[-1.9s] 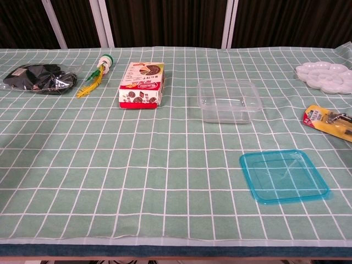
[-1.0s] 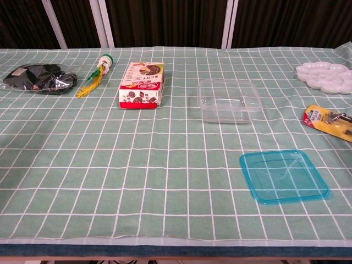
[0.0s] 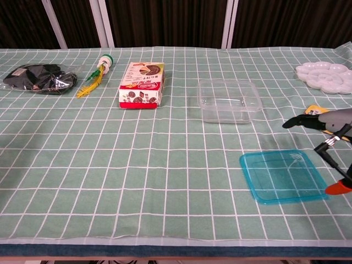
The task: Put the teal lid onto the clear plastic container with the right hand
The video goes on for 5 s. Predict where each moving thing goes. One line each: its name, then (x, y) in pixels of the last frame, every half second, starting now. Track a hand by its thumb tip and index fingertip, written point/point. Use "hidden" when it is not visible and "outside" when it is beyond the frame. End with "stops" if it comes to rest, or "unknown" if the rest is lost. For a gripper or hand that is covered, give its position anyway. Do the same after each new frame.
right robot hand: (326, 191)/(283, 126) (304, 200)/(267, 137) (303, 202)/(266, 140) (299, 204)/(262, 141) (297, 204)/(261, 142) (297, 203)/(261, 141) (295, 204)/(261, 141) (295, 204)/(261, 142) (295, 204)/(261, 142) (294, 204)/(260, 141) (292, 204)/(258, 140)

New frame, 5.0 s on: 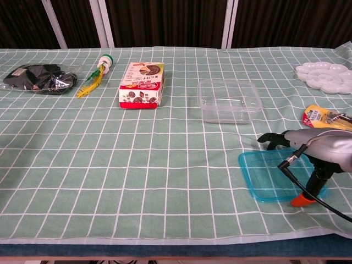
teal plastic lid: (282, 174) (278, 173) (280, 167) (290, 139) (291, 101) (269, 79) (246, 78) (239, 83) (238, 88) (237, 91) (234, 94)
right robot hand: (291, 203)/(258, 140) (287, 201)/(255, 138) (288, 196)/(257, 132) (299, 167)/(267, 102) (301, 128)/(269, 66) (275, 101)/(250, 48) (249, 97)/(230, 51) (241, 102)/(226, 59) (239, 106)/(225, 64) (237, 110)/(225, 68) (234, 111)/(223, 69)

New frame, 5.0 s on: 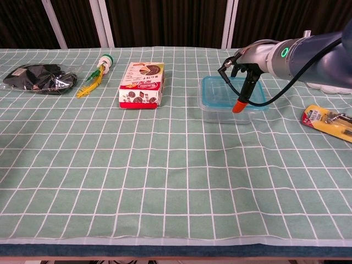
right robot hand: (234, 111)/(223, 69) (233, 112)/(221, 70) (228, 112)/(217, 69) (229, 113)/(217, 69) (232, 113)/(219, 68) (235, 101)/(223, 61) (235, 64)/(229, 47) (237, 69)/(237, 64) (240, 74)/(239, 71) (245, 76)/(245, 75) (245, 85)/(245, 82)

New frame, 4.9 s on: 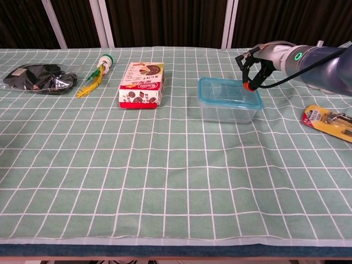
teal plastic lid: (230, 92) (231, 91) (230, 95) (225, 96) (224, 97) (224, 97) (223, 99) (223, 99) (224, 97) stops
clear plastic container: (229, 101) (230, 100) (229, 102) (225, 104) stops
right robot hand: (245, 84)/(245, 82) (245, 86)/(245, 84) (242, 90)/(241, 87) (236, 79)/(236, 76) (223, 82)/(223, 79) (212, 96)/(211, 93) (206, 105)/(205, 102) (206, 105)/(205, 102) (217, 70)/(217, 67) (215, 70)/(215, 67) (209, 79)/(209, 76)

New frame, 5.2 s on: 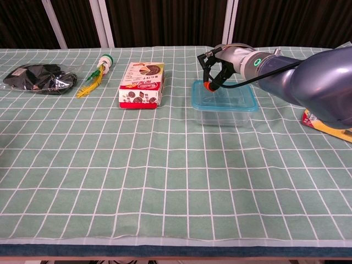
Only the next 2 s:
right robot hand: (205, 84)/(206, 81) (203, 86)/(204, 83) (202, 88)/(202, 85) (205, 85)/(204, 82) (244, 69)/(238, 35)

